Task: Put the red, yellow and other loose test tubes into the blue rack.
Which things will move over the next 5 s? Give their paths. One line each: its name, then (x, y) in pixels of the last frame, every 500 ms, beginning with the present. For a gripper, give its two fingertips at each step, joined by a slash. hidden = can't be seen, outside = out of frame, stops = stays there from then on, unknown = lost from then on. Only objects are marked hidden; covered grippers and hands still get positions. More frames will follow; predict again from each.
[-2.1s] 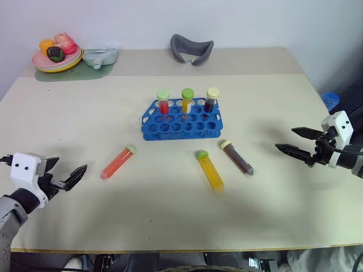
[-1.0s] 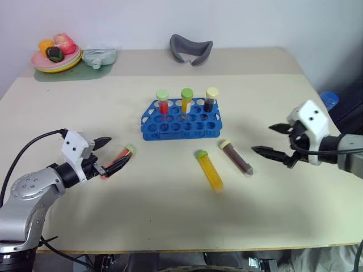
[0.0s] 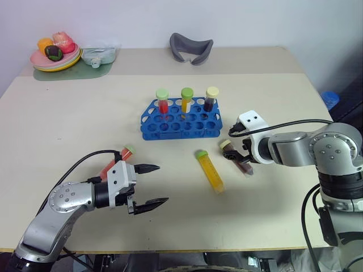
dark brown test tube with cream cap: (237, 158) (237, 157) (238, 156) (236, 155) (230, 143) (220, 121) (210, 100) (207, 106) (208, 107) (209, 107) (210, 110)
left gripper: (160, 167)/(168, 198) (162, 166)/(170, 196) (163, 164)/(172, 194) (161, 165)/(171, 196) (158, 160)/(169, 189) (153, 150)/(167, 175) (148, 139)/(164, 160) (145, 138)/(163, 158) (142, 138)/(159, 157) stops
right gripper: (223, 154)/(241, 135) (224, 158)/(242, 143) (229, 155)/(239, 147) (228, 155)/(238, 148) (222, 141)/(233, 135) (212, 118)/(225, 113) (202, 95)/(217, 91) (199, 100)/(214, 98) (201, 101)/(216, 99) (201, 100)/(217, 98) (202, 100)/(222, 95)

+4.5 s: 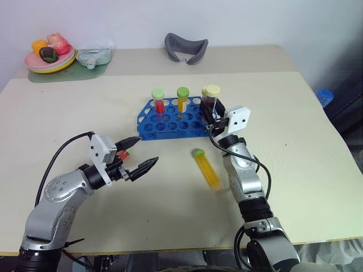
dark brown test tube with cream cap: (209, 107) (210, 110) (211, 114) (212, 117) stops
yellow test tube with green cap: (209, 171) (209, 171) (209, 171) (209, 171) (209, 171) (209, 171) (211, 170) (216, 166) (206, 158) (183, 118) (176, 98)
left gripper: (141, 138)/(159, 157) (140, 138)/(158, 157) (138, 139)/(156, 158) (137, 141)/(154, 160) (137, 148)/(152, 171) (147, 157)/(160, 182) (151, 153)/(164, 178) (151, 152)/(164, 177) (149, 150)/(163, 174) (130, 137)/(148, 156) (114, 129)/(136, 143)
right gripper: (201, 100)/(217, 98) (202, 100)/(222, 95) (202, 101)/(228, 93) (202, 113)/(228, 101) (197, 163)/(212, 142) (200, 166)/(213, 144) (200, 166)/(219, 152) (204, 163)/(219, 155) (194, 153)/(206, 146) (170, 112)/(183, 104) (163, 90)/(179, 84)

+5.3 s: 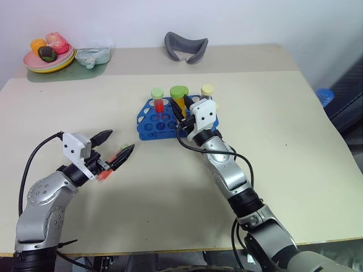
yellow test tube with green cap: (180, 107) (183, 107) (184, 111) (185, 118) (185, 118) (185, 118) (185, 118) (185, 118) (189, 118) stops
red test tube with light green cap: (116, 162) (116, 162) (116, 162) (116, 162) (116, 162) (116, 162) (116, 162) (109, 158) (117, 106) (140, 96) (160, 103)
left gripper: (113, 130)/(134, 144) (116, 132)/(137, 146) (120, 133)/(139, 148) (122, 134)/(141, 150) (108, 131)/(130, 143) (110, 139)/(128, 156) (109, 146)/(123, 162) (107, 151)/(115, 160) (113, 103)/(126, 108) (135, 94)/(150, 98) (155, 100)/(169, 104)
right gripper: (170, 98)/(184, 95) (174, 98)/(188, 96) (173, 101)/(190, 97) (168, 94)/(195, 83) (174, 137)/(189, 106) (185, 167)/(192, 137) (181, 169)/(188, 138) (176, 172)/(184, 140) (182, 164)/(192, 136) (194, 159)/(207, 137) (203, 156)/(218, 137)

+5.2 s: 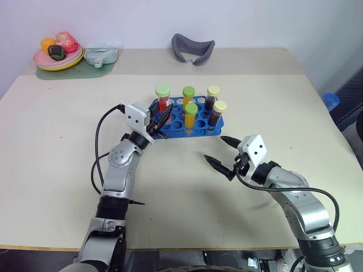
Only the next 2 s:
red test tube with light green cap: (164, 104) (165, 111) (165, 116) (165, 120) (165, 120)
left gripper: (159, 100)/(173, 103) (160, 108)/(173, 111) (158, 109)/(175, 115) (138, 115)/(159, 127) (91, 141)/(111, 152)
right gripper: (204, 155)/(220, 137) (207, 154)/(225, 137) (208, 153)/(226, 137) (218, 156)/(235, 138) (248, 160)/(264, 141)

